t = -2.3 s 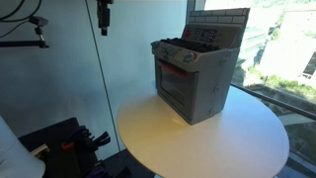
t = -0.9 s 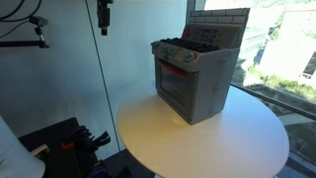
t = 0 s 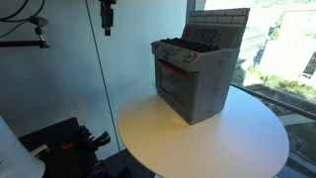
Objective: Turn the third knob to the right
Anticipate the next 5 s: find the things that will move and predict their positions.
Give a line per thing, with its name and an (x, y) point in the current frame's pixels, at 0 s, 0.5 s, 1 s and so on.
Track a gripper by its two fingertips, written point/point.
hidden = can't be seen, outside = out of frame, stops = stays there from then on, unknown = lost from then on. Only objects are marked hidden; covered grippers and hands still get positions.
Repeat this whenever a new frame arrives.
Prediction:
gripper: (107, 36)/(104, 29) (118, 31)/(114, 26) (132, 29)/(129, 24) (144, 27)/(142, 23) (157, 27)/(155, 23) (162, 29)/(161, 25) (162, 31)/(161, 27) (164, 38)/(162, 33) (164, 45)/(163, 38) (166, 46)/(164, 38) (168, 48)/(165, 39)

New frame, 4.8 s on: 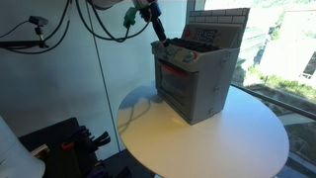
gripper: (167, 47)/(164, 38) (168, 49)/(166, 40) (169, 49)/(167, 40) (170, 49)/(168, 39) (171, 50)/(168, 41) (172, 50)/(170, 45) (172, 50)/(172, 48) stops

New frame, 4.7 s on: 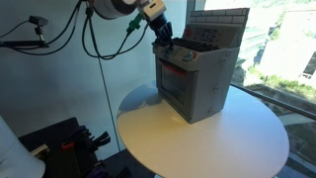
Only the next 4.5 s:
gripper: (171, 50)/(172, 48) (171, 50)/(172, 48) (168, 54)/(172, 48) (162, 55)/(171, 43) (159, 48)/(168, 36) (153, 48)/(160, 38) (146, 50)/(150, 43) (137, 44)/(136, 41) (125, 35)/(123, 35) (120, 29)/(117, 30)

